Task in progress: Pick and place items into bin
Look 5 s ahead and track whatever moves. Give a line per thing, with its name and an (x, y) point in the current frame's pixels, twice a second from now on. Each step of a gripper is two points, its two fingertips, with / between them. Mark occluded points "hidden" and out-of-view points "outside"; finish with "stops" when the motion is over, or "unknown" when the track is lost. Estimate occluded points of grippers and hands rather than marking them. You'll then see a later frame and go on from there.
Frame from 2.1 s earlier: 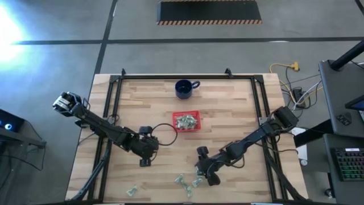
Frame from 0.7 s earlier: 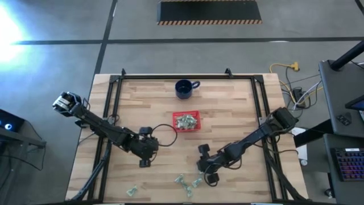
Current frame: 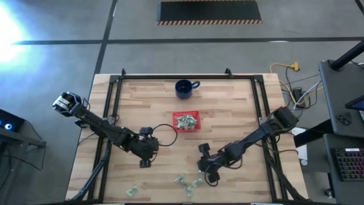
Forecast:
green wrapped candy: (201, 170) (193, 145) (188, 123) stops
robot's left gripper: (157, 147)/(157, 152) (158, 146)/(158, 151) (158, 147)/(157, 152) (157, 149)/(157, 154) (158, 151)/(157, 156) (156, 153)/(156, 158) (146, 170)/(146, 175) (142, 186)/(143, 190) (133, 187)/(135, 192) stops
robot's right gripper: (199, 165)/(199, 165) (193, 146)/(193, 146) (189, 116)/(189, 116) (192, 114)/(192, 114) (193, 115)/(195, 113) (194, 127)/(194, 122) (203, 153)/(202, 148) (205, 158)/(204, 154) (206, 162)/(205, 159) stops

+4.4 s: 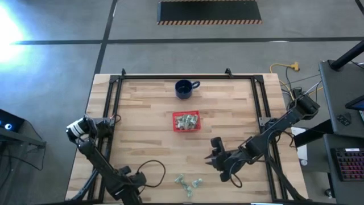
robot's left gripper: (133, 186)/(135, 191) (133, 185)/(135, 189) (133, 185)/(134, 188) (141, 179)/(141, 179) (167, 140)/(167, 140) (182, 122)/(182, 122) (183, 117)/(183, 118) (175, 118)/(175, 123) (168, 141)/(168, 147) (168, 153)/(168, 159) (168, 157)/(167, 164)
robot's right gripper: (206, 162)/(205, 159) (206, 162)/(205, 159) (206, 162)/(205, 159) (206, 162)/(205, 160) (205, 162)/(204, 160) (205, 162)/(205, 160) (205, 162)/(205, 159) (206, 166)/(205, 163) (200, 174)/(199, 172) (199, 187)/(197, 182) (200, 185)/(197, 178)

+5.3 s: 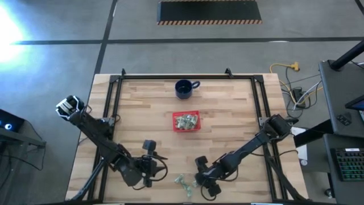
green wrapped candy: (197, 183) (197, 183) (197, 174) (197, 150) (193, 126) (192, 124) stops
robot's left gripper: (168, 159)/(167, 165) (168, 159)/(167, 166) (167, 161)/(167, 167) (167, 162)/(166, 169) (165, 168)/(164, 175) (165, 169)/(164, 176) (165, 169)/(164, 176) (173, 178)/(171, 185) (177, 176)/(177, 182) stops
robot's right gripper: (201, 183)/(198, 176) (200, 181)/(199, 177) (202, 177)/(202, 176) (198, 147)/(198, 147) (197, 124)/(198, 124) (195, 122)/(195, 121) (194, 127)/(195, 122) (197, 141)/(197, 136) (201, 152)/(200, 146) stops

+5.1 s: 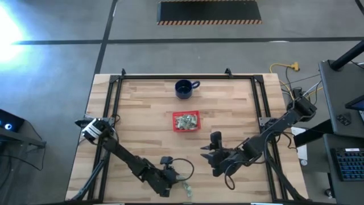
green wrapped candy: (179, 179) (180, 178) (179, 169) (182, 139) (183, 121) stops
robot's left gripper: (179, 175)/(179, 181) (178, 177)/(178, 177) (179, 168)/(179, 168) (178, 131)/(178, 131) (178, 118)/(178, 118) (176, 116)/(177, 120) (175, 126)/(175, 132) (171, 145)/(169, 152) (167, 143)/(166, 149) (164, 142)/(163, 148) (163, 142)/(162, 149)
robot's right gripper: (201, 153)/(201, 148) (201, 153)/(201, 149) (201, 153)/(201, 149) (201, 153)/(201, 149) (203, 158)/(203, 154) (203, 158)/(203, 154) (203, 159)/(203, 155) (197, 177)/(196, 173) (188, 178)/(185, 174) (184, 183)/(181, 179) (184, 180)/(182, 178)

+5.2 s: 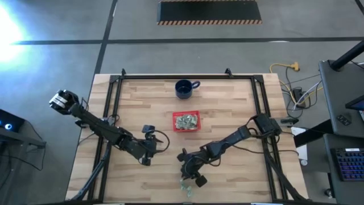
green wrapped candy: (183, 184) (183, 184) (183, 184) (181, 185) (180, 180) (181, 153) (182, 133) (182, 124) (182, 121) stops
robot's right gripper: (184, 179)/(182, 178) (184, 180)/(182, 177) (184, 182)/(181, 179) (183, 182)/(182, 180) (182, 179)/(182, 179) (183, 153)/(183, 153) (190, 123)/(190, 123) (194, 116)/(194, 116) (192, 119)/(193, 116) (193, 151)/(191, 146) (196, 177)/(193, 172)

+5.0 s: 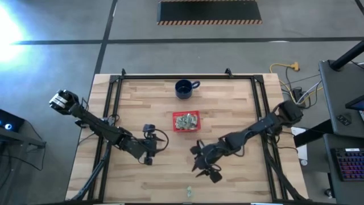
green wrapped candy: (189, 192) (189, 192) (189, 192) (189, 192) (189, 192) (188, 185) (192, 153) (190, 124) (189, 121) stops
robot's left gripper: (165, 141)/(164, 148) (167, 141)/(167, 148) (168, 142)/(168, 149) (169, 144)/(169, 150) (170, 144)/(170, 151) (170, 144)/(170, 151) (170, 144)/(170, 151) (171, 144)/(171, 151) stops
robot's right gripper: (196, 177)/(193, 172) (197, 187)/(192, 181) (193, 193)/(188, 187) (192, 193)/(187, 188) (192, 191)/(190, 188) (191, 188)/(191, 188) (192, 160)/(192, 160) (192, 125)/(192, 125) (189, 119)/(189, 119) (189, 118)/(189, 117) (189, 125)/(190, 120)

